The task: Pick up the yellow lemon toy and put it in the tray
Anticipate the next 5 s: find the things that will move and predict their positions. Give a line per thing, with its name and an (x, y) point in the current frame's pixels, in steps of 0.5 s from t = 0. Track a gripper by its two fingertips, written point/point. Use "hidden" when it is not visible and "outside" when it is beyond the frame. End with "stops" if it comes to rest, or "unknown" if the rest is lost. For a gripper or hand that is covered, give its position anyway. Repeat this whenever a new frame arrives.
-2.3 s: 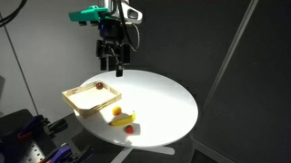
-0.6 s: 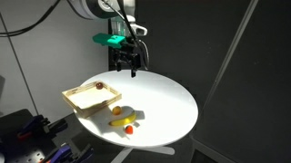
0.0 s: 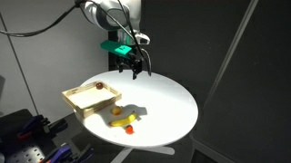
gripper: (134, 79)/(121, 73) (136, 85)/(124, 79) (134, 95)/(122, 90) (128, 99)/(116, 93) (120, 98)/(110, 92) (118, 100)/(108, 95) (118, 100)/(108, 95) (118, 101)/(108, 96) (120, 103)/(111, 97) (123, 103)/(113, 98) (123, 105)/(113, 100)

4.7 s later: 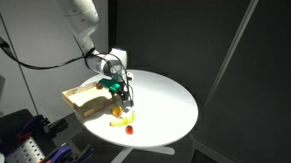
yellow lemon toy: (117, 111) (117, 111) (117, 111) (117, 111) (116, 110) (118, 109) (117, 104) (114, 98) (107, 94) (102, 92) (102, 93)
gripper: (123, 104)/(114, 99) (123, 107)/(113, 101) (123, 110)/(113, 104) (123, 111)/(114, 105) (122, 110)/(116, 107) (124, 109)/(118, 106) (123, 104)/(117, 101) (120, 98)/(113, 96) (113, 94)/(106, 92) (108, 92)/(101, 90) (106, 93)/(101, 91)

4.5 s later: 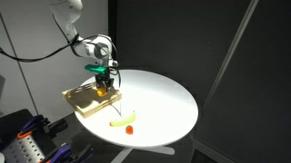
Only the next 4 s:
gripper: (107, 92)/(101, 90) (107, 93)/(101, 91) (109, 94)/(100, 91) (110, 95)/(101, 92) (110, 93)/(101, 90) (109, 92)/(100, 88) (107, 90)/(98, 85) (105, 85)/(95, 80) (103, 83)/(93, 77)

